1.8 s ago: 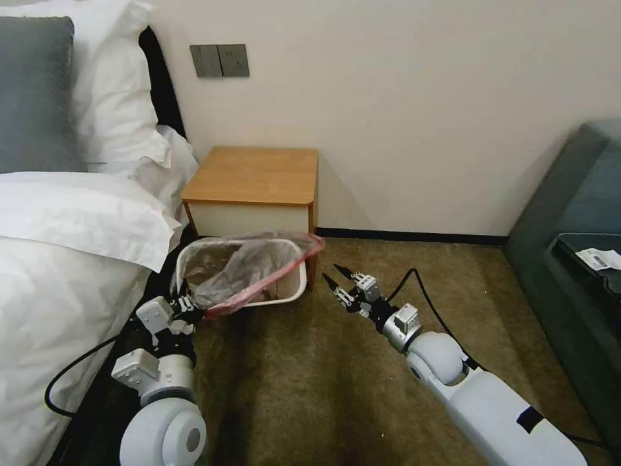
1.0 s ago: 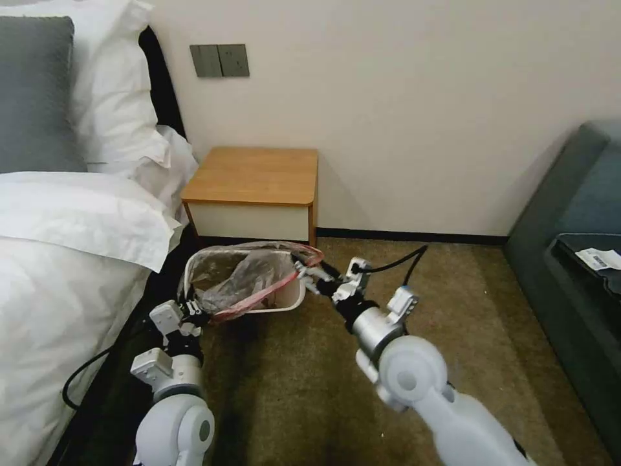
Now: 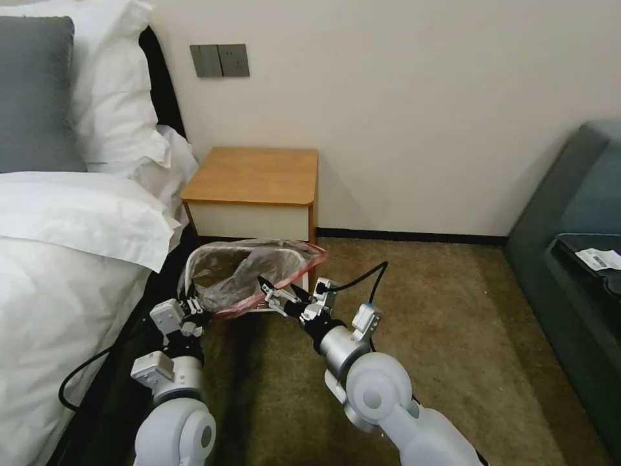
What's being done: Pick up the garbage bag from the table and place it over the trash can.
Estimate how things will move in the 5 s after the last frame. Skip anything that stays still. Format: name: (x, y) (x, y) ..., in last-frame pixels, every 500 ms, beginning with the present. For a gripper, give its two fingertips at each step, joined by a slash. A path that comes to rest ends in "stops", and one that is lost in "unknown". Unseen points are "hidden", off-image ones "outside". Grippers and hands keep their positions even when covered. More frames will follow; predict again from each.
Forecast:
translucent garbage bag with red drawstring: (249, 277) (249, 275) (248, 273) (247, 271) (244, 270) (243, 268) (252, 269) (259, 271) (262, 277) stops
white rectangular trash can: (243, 279) (242, 277) (241, 276) (241, 275) (239, 273) (238, 268) (248, 270) (256, 273) (261, 280) stops
robot's left gripper: (189, 281)/(190, 281) (188, 280)/(190, 280) (188, 281)/(190, 280) (182, 278)/(184, 278) (177, 277)/(179, 276) (178, 273)/(180, 272) (185, 275)/(186, 274) (197, 282)/(199, 281) stops
robot's right gripper: (292, 287)/(261, 279) (286, 281)/(268, 277) (280, 277)/(279, 277) (286, 283)/(286, 283) (293, 290)/(293, 290) (313, 295)/(313, 294) (326, 283)/(326, 283) (334, 269)/(334, 269) (339, 269)/(331, 269) (356, 262)/(327, 267) (361, 254)/(327, 259)

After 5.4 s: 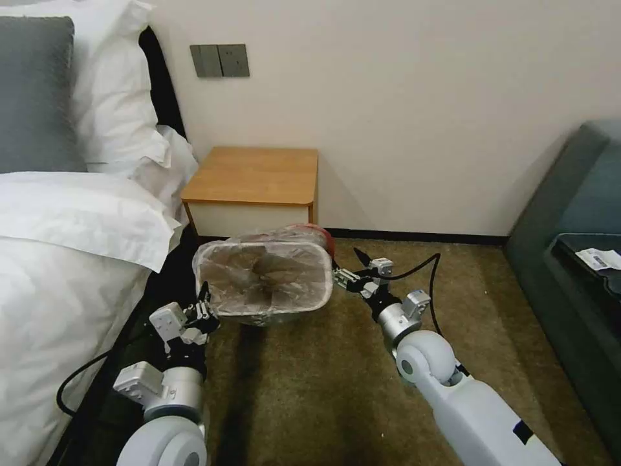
translucent garbage bag with red drawstring: (264, 276) (268, 274) (271, 272) (272, 270) (261, 279) (266, 290) (269, 292) (274, 294) (280, 298) (290, 303) (294, 305)
white rectangular trash can: (264, 281) (268, 277) (271, 273) (272, 270) (261, 279) (266, 291) (271, 293) (276, 295) (283, 299) (293, 304) (297, 306)
robot's left gripper: (203, 283)/(204, 283) (206, 280)/(208, 279) (207, 275)/(209, 274) (209, 275)/(210, 274) (202, 285)/(204, 284) (214, 287)/(215, 287) (224, 285)/(225, 285) (227, 284)/(228, 284) (232, 288)/(234, 288) (245, 292)/(247, 292) (252, 292)/(254, 292)
robot's right gripper: (358, 251)/(328, 255) (347, 256)/(336, 257) (343, 263)/(343, 263) (343, 264)/(343, 264) (368, 263)/(351, 266) (336, 246)/(312, 256) (286, 276)/(283, 277) (278, 301)/(278, 301) (282, 292)/(282, 292) stops

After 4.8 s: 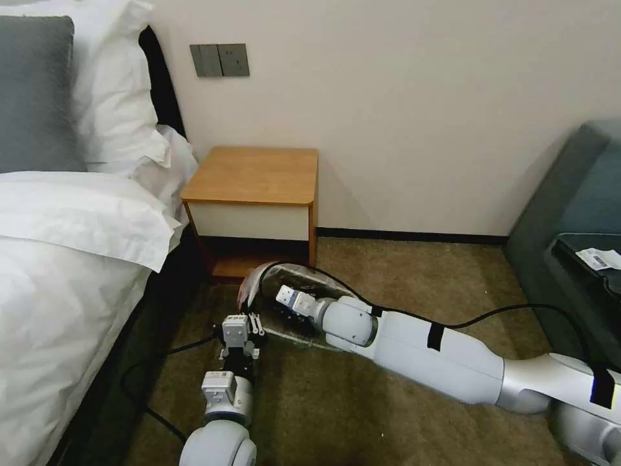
translucent garbage bag with red drawstring: (297, 306) (290, 304) (284, 302) (295, 317) (305, 331) (310, 346) (311, 343) (311, 339) stops
white rectangular trash can: (300, 307) (292, 305) (285, 304) (295, 319) (305, 333) (310, 348) (311, 345) stops
robot's left gripper: (252, 293)/(253, 293) (250, 292)/(252, 292) (234, 293)/(235, 293) (240, 308)/(241, 307) (251, 324)/(252, 324) (257, 337)/(258, 336) (260, 341)/(262, 340) (249, 339)/(270, 331) (237, 344)/(274, 330) stops
robot's right gripper: (282, 296)/(282, 297) (281, 296)/(281, 296) (276, 296)/(276, 296) (319, 245)/(319, 245) (347, 239)/(332, 248) (353, 237)/(317, 260) (349, 242)/(308, 268) (348, 240)/(308, 266) (347, 238)/(307, 265) (346, 241)/(306, 268) (316, 276)/(291, 313)

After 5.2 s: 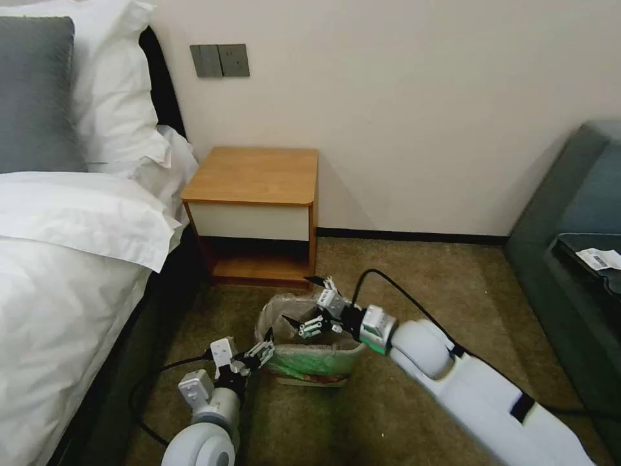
robot's left gripper: (235, 342)/(271, 328) (236, 341)/(272, 328) (236, 340)/(273, 328) (235, 333)/(271, 320) (231, 331)/(266, 316) (231, 328)/(264, 312) (229, 326)/(260, 307) stops
robot's right gripper: (307, 279)/(285, 316) (284, 278)/(271, 317) (275, 282)/(264, 321) (275, 279)/(261, 316) (277, 275)/(262, 311) (280, 276)/(265, 312) (284, 279)/(270, 315) (295, 259)/(276, 294) (298, 280)/(279, 318) (279, 292)/(261, 332) (279, 297)/(263, 337)

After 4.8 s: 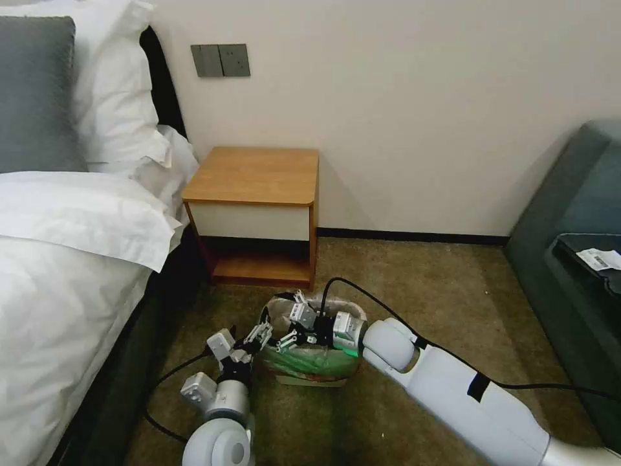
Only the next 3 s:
robot's left gripper: (236, 328)/(266, 309) (225, 316)/(258, 299) (212, 279)/(250, 273) (210, 284)/(248, 283) (211, 288)/(249, 288) stops
robot's right gripper: (276, 295)/(259, 335) (291, 284)/(272, 322) (384, 252)/(344, 266) (424, 275)/(378, 277) (426, 284)/(382, 285) stops

